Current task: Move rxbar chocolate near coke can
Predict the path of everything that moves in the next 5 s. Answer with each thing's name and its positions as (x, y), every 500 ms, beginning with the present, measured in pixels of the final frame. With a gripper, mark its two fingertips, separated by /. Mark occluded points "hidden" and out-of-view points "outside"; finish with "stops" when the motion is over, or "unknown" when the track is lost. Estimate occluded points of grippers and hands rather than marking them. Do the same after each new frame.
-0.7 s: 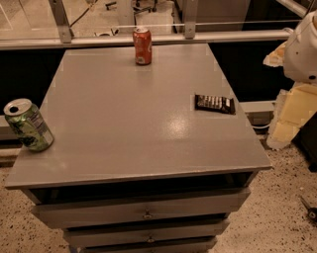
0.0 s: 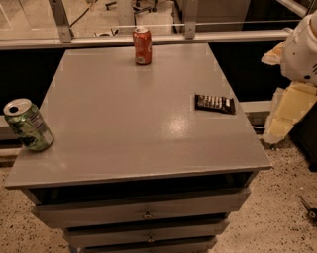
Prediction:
black rxbar chocolate bar: (214, 104) (214, 104) (214, 104) (214, 104) (214, 104) (214, 104) (215, 100) (217, 93) (218, 86) (214, 81) (204, 70)
robot gripper with yellow fingers: (267, 140)/(263, 60) (251, 128)/(254, 62) (234, 117)/(245, 64) (218, 119)/(230, 77) (208, 119)/(216, 89) (207, 112)/(211, 95) (209, 105)/(212, 92) (211, 99)/(215, 84) (213, 92)/(217, 77) (208, 87)/(212, 72) (198, 74)/(202, 61)

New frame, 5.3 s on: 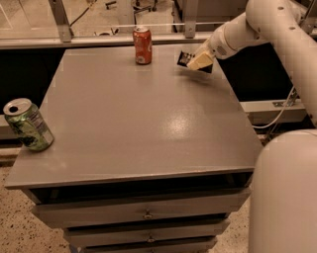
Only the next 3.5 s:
black rxbar chocolate bar: (195, 62) (182, 56) (171, 55) (167, 59) (165, 59) (166, 62) stops
robot gripper with yellow fingers: (189, 67)/(194, 55) (176, 60)/(180, 49) (165, 59)/(170, 48) (161, 63)/(166, 51) (159, 63)/(164, 51) (159, 66)/(171, 41) (173, 67)/(190, 33) (193, 67)/(213, 27)

